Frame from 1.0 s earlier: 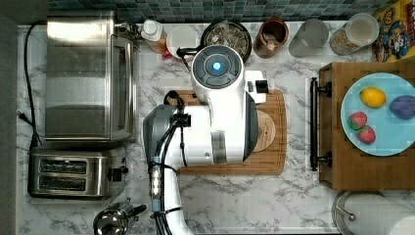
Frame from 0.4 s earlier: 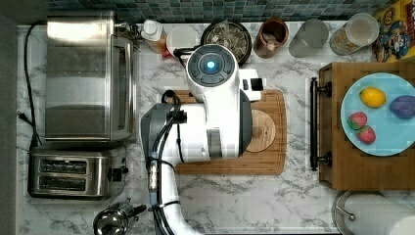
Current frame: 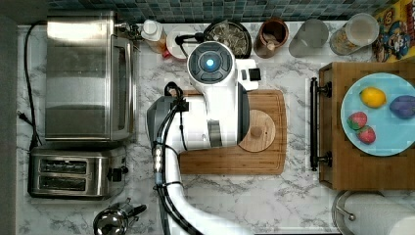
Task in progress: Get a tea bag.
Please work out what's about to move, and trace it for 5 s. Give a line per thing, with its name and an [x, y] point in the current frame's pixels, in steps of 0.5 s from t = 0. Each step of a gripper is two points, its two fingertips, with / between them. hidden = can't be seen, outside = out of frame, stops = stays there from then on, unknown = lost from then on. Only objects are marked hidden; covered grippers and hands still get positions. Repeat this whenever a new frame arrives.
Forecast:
gripper: [223, 93]/[218, 89] [230, 85]/[220, 77] [237, 78]/[216, 59] [237, 65]/[214, 43] [241, 50]/[220, 28] [242, 51]/[221, 29] [240, 57]/[219, 36] [228, 40]/[218, 30] [226, 42]/[222, 38] [226, 42]/[222, 38] [229, 40]/[224, 35]

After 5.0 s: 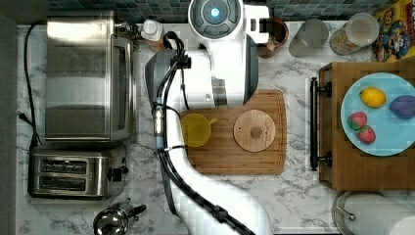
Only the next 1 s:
gripper: [229, 40]/[224, 35] [223, 59]/[218, 55] [227, 92]/[221, 88]

